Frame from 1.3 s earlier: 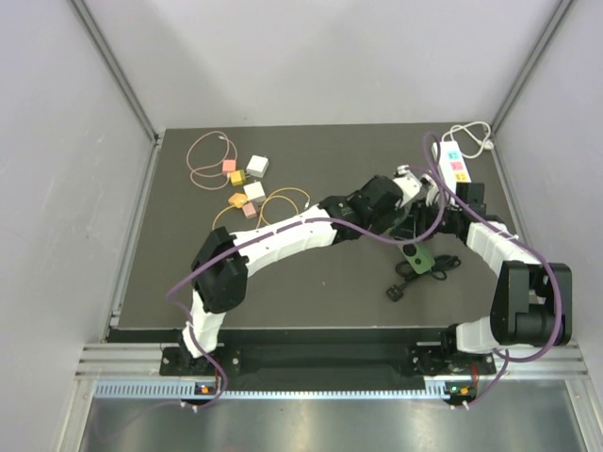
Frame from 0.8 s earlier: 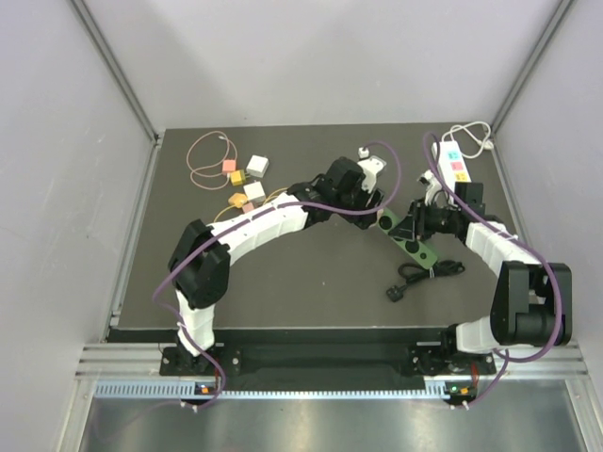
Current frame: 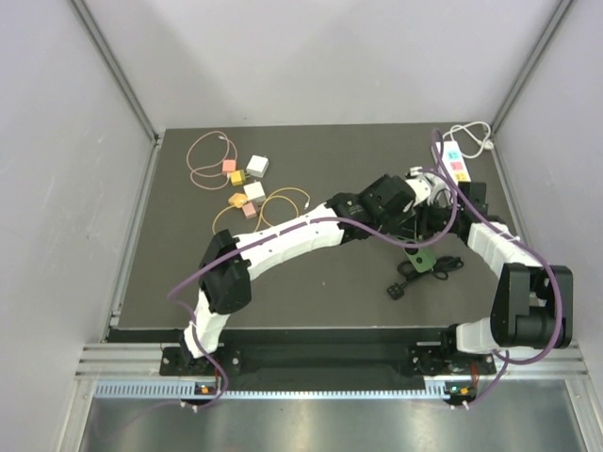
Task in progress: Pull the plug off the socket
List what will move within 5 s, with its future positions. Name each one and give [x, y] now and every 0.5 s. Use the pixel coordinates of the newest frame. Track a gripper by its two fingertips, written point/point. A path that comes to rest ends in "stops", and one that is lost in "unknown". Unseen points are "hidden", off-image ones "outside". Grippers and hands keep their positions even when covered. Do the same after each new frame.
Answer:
green power strip: [407, 239] [403, 237] [402, 236] [407, 232] [409, 229] [409, 229] [410, 228] [413, 227] [417, 216] [416, 189] [413, 182]
pink cube plug adapter: hidden [371, 211] [370, 211] hidden hidden [240, 225] [239, 221] [239, 223] [243, 234] stops
robot's left gripper: [370, 201]/[384, 220] [358, 206]/[375, 218] [358, 203]/[375, 215] [377, 220]/[394, 236] [335, 206]/[354, 217] [239, 221]/[259, 219] [224, 226]/[244, 222] [226, 216]/[250, 211] [229, 200]/[254, 198] [222, 209]/[248, 211] [222, 219]/[248, 222]
robot's right gripper: [392, 230]/[396, 229] [389, 233]/[393, 231] [388, 231]/[392, 230] [398, 231]/[403, 230] [398, 231]/[404, 230] [399, 231]/[404, 230] [400, 230]/[405, 229] [402, 229]/[407, 229] [407, 226]/[412, 226] [405, 186]/[410, 188] [401, 179]/[409, 181]

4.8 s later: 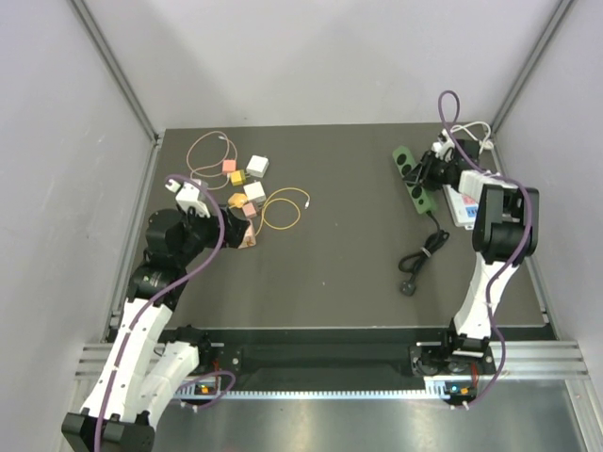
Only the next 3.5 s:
robot's left gripper: [222, 219]/[248, 221] [222, 220]/[248, 224] [222, 221]/[250, 224] [203, 227]/[235, 225] [184, 225]/[220, 224] [183, 230]/[218, 228] stops
robot's right gripper: [403, 180]/[409, 182] [402, 175]/[415, 178] [406, 167]/[430, 164] [448, 168]/[481, 160] [479, 204]/[519, 202] [485, 212]/[528, 214] [489, 211]/[530, 217] [491, 210]/[531, 217]

